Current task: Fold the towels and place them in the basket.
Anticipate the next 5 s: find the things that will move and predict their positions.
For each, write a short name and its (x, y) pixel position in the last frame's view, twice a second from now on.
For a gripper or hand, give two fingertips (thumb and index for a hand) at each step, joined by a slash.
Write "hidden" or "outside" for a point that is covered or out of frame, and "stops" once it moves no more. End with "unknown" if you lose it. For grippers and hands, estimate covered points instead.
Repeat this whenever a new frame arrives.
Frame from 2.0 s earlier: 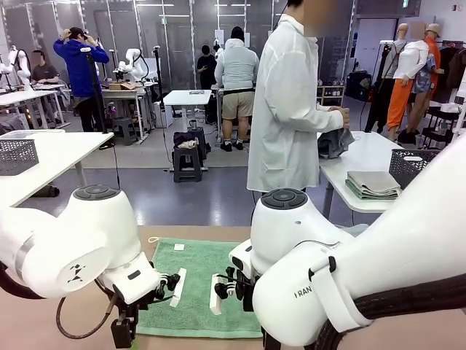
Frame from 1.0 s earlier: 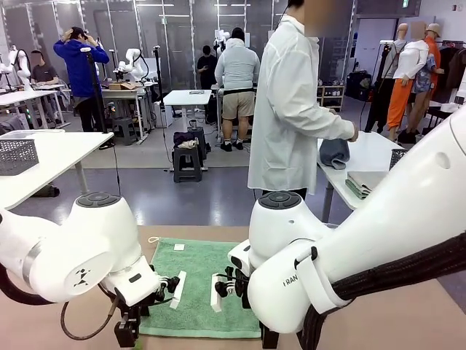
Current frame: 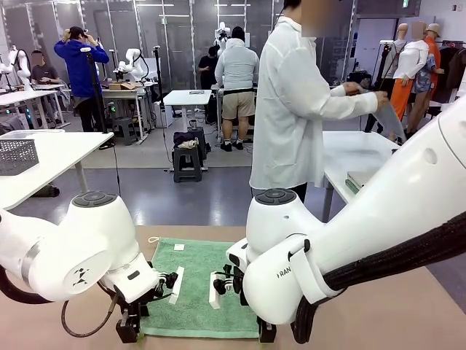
green towel: (205, 287) (205, 287) (205, 287) (205, 287) (205, 287) (205, 287) (205, 287) (205, 289) (205, 286) (205, 273) (205, 272)
gray towel: (386, 117) (355, 157) (346, 157) (347, 157) (349, 156) (349, 156) (349, 156) (349, 156) (346, 154) (342, 146) (343, 146)
hand on the left: (385, 94)/(387, 100) (349, 155)/(345, 163) (333, 157)/(328, 164) (363, 141)/(363, 147) (373, 147)/(374, 152) (374, 152)/(378, 157) (361, 155)/(360, 160) (321, 170)/(316, 175) (308, 183)/(303, 189) outside outside
hand on the right: (359, 87)/(362, 91) outside outside outside outside outside outside (335, 145)/(339, 144) (332, 142)/(338, 142) (333, 131)/(339, 131) (344, 134)/(351, 132)
robot's left gripper: (139, 340)/(145, 318) (139, 340)/(145, 318) (136, 341)/(144, 319) (134, 341)/(142, 319) (136, 334)/(142, 318) (136, 336)/(142, 320) (138, 332)/(140, 326) (138, 330)/(139, 328) (141, 321)/(141, 320) (138, 291)/(139, 290) (138, 291)/(139, 290)
robot's right gripper: (261, 323)/(262, 346) (260, 326)/(261, 344) (260, 327)/(261, 345) (260, 327)/(261, 345) (260, 329)/(261, 342) (260, 329)/(261, 342) (260, 334)/(260, 336) (260, 334)/(260, 335) (260, 328)/(260, 330) (260, 290)/(260, 291) (260, 289)/(260, 290)

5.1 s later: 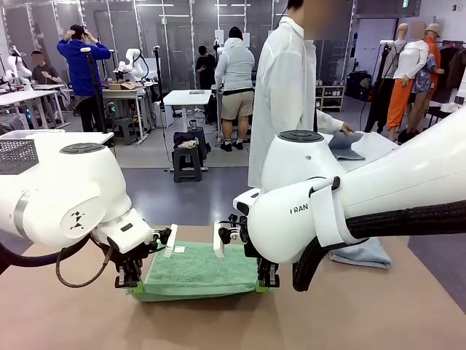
green towel: (205, 272) (205, 271) (205, 268) (207, 265) (208, 262) stops
gray towel: (344, 146) hidden hidden hidden hidden hidden hidden hidden (370, 159) (376, 172) (378, 177)
hand on the left: outside outside outside outside outside outside outside outside outside (389, 179)/(388, 189) (343, 194)/(340, 202)
robot's left gripper: (139, 291)/(139, 290) (147, 272)/(147, 271) (153, 253)/(153, 252) (162, 237)/(163, 236) (167, 237)/(167, 236) (165, 238)/(165, 237) (164, 242)/(164, 234) (161, 240)/(161, 223) (131, 228)/(137, 208) (114, 231)/(123, 212) (107, 240)/(118, 222)
robot's right gripper: (260, 289)/(260, 290) (255, 272)/(255, 273) (252, 253)/(252, 254) (252, 242)/(252, 242) (253, 241)/(253, 242) (258, 241)/(258, 242) (257, 238)/(256, 245) (255, 226)/(252, 241) (261, 220)/(254, 238) (266, 240)/(253, 256) (268, 237)/(255, 253)

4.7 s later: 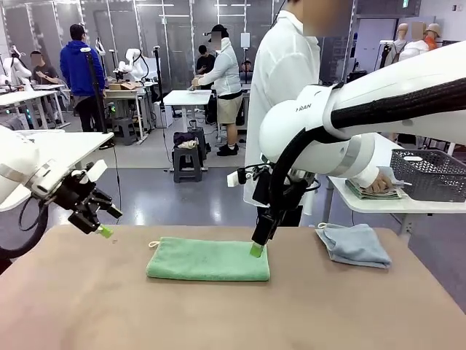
dark gray plastic basket: (430, 176) (430, 176) (430, 176) (424, 172) (417, 167) (410, 163) hidden hidden hidden hidden hidden
hand on the left: (389, 179)/(388, 189) (312, 203)/(308, 211) (317, 193)/(312, 202) (341, 192)/(337, 201) (364, 191)/(361, 201) (387, 190)/(385, 200) (384, 190)/(381, 198) (376, 190)/(371, 198) outside outside outside
robot's right gripper: (267, 239)/(254, 255) (269, 241)/(254, 255) (268, 247)/(238, 245) (273, 245)/(242, 241) (273, 255)/(242, 248) (274, 255)/(245, 249) (275, 259)/(246, 253) (275, 263)/(250, 258) (272, 262)/(251, 258) (263, 262)/(256, 261) (257, 260)/(256, 260)

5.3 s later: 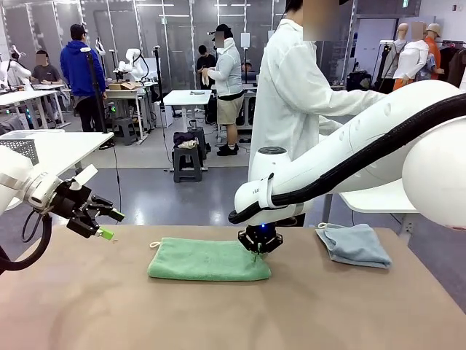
green towel: (209, 260) (242, 262) (250, 261) (238, 260) (228, 264) (226, 264) stops
hand on the left: outside (388, 106)/(392, 110) outside outside outside outside outside outside (299, 193)/(291, 201) outside outside
robot's right gripper: (257, 260)/(256, 260) (290, 258)/(289, 258) (293, 241)/(292, 241) (257, 225)/(256, 225) (224, 243)/(223, 243) (212, 245)/(210, 245) (213, 246)/(202, 246) (219, 247)/(194, 245) (245, 252)/(215, 248) (263, 256)/(234, 246) (267, 256)/(239, 245)

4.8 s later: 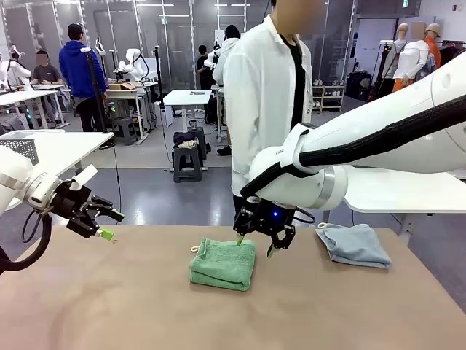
green towel: (223, 265) (223, 265) (223, 265) (223, 265) (223, 265) (223, 265) (223, 265) (222, 265) (231, 262) (280, 246) (315, 222)
hand on the left: outside outside (223, 199)/(219, 207) (229, 197)/(226, 204) (245, 192)/(242, 199) (247, 189)/(243, 197) (242, 189)/(239, 197) (233, 191)/(230, 199) (226, 193)/(223, 201) stops
robot's right gripper: (267, 256)/(239, 244) (267, 256)/(239, 244) (267, 256)/(239, 244) (264, 255)/(237, 244) (265, 261)/(239, 250) (262, 266)/(238, 257) (253, 266)/(242, 261) (247, 264)/(246, 263) (250, 260)/(248, 260) (295, 215)/(293, 214) (322, 192)/(320, 192)

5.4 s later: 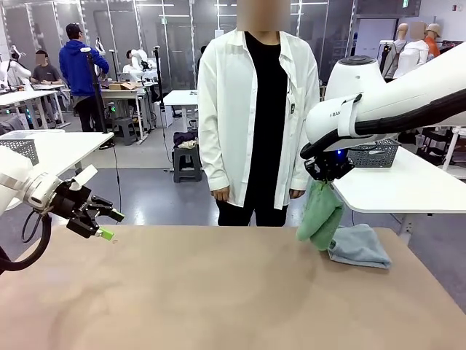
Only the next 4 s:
green towel: (320, 216) (323, 216) (326, 217) (332, 218) (344, 219) (351, 229) (354, 234) stops
robot's right gripper: (323, 188)/(322, 188) (328, 190)/(327, 190) (328, 190)/(327, 190) (330, 195)/(328, 195) (352, 199)/(351, 199) (365, 221)/(363, 221) (374, 222)/(359, 222) (398, 187)/(371, 185) (450, 130)/(417, 120)

